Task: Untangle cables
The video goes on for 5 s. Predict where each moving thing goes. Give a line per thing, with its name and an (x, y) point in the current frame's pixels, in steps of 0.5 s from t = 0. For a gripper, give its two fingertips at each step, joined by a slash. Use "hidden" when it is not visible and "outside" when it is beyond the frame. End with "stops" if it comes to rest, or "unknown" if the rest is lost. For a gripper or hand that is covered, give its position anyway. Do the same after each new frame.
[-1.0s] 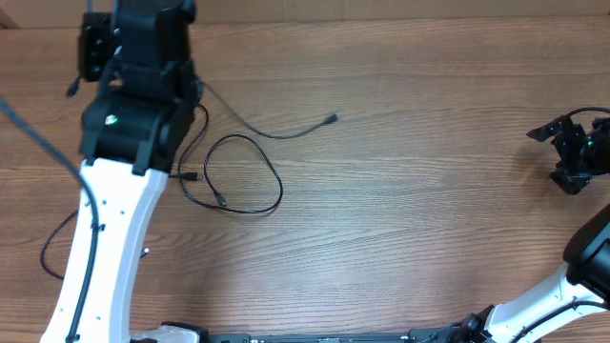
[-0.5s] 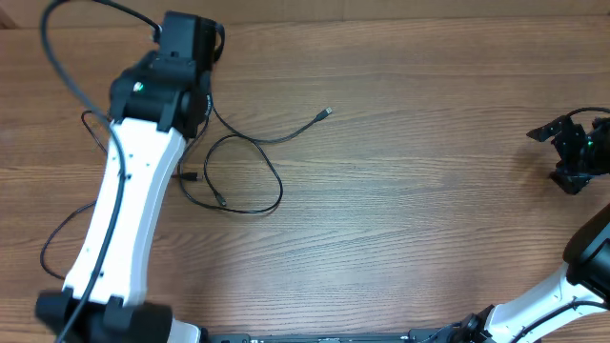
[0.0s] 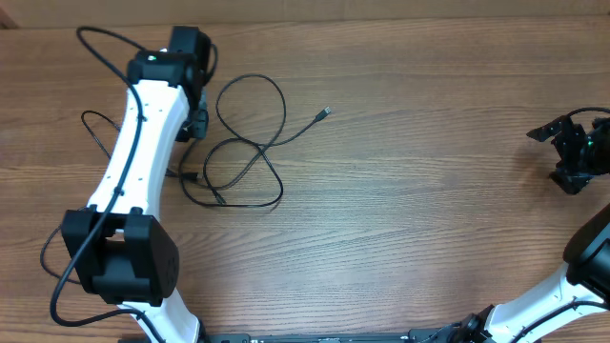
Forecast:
robot's left gripper: (165, 136)/(170, 136) (168, 145)/(216, 137) (174, 145)/(221, 135) (173, 144)/(220, 135) (144, 132)/(200, 120) (147, 113)/(202, 102) (183, 119)/(229, 114) (190, 154)/(235, 156) (191, 181)/(235, 185) (177, 208)/(222, 203) (168, 204)/(215, 199)

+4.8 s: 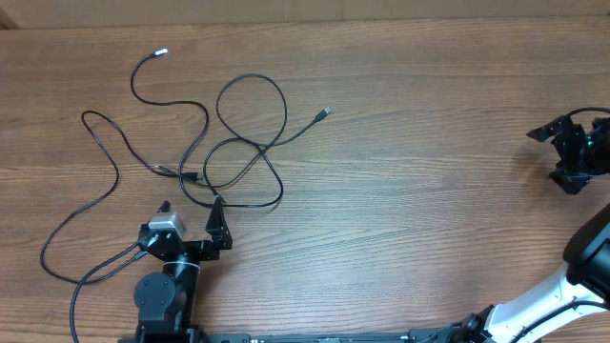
robot's right gripper: (530, 135)/(550, 172) (530, 135)/(550, 172) (530, 135)/(550, 172) (538, 129)/(559, 166) (586, 92)/outside (467, 81)/(515, 93) (474, 127)/(535, 127) (486, 171)/(545, 162) (490, 201)/(550, 179) (459, 190)/(509, 176) (430, 195)/(477, 190)

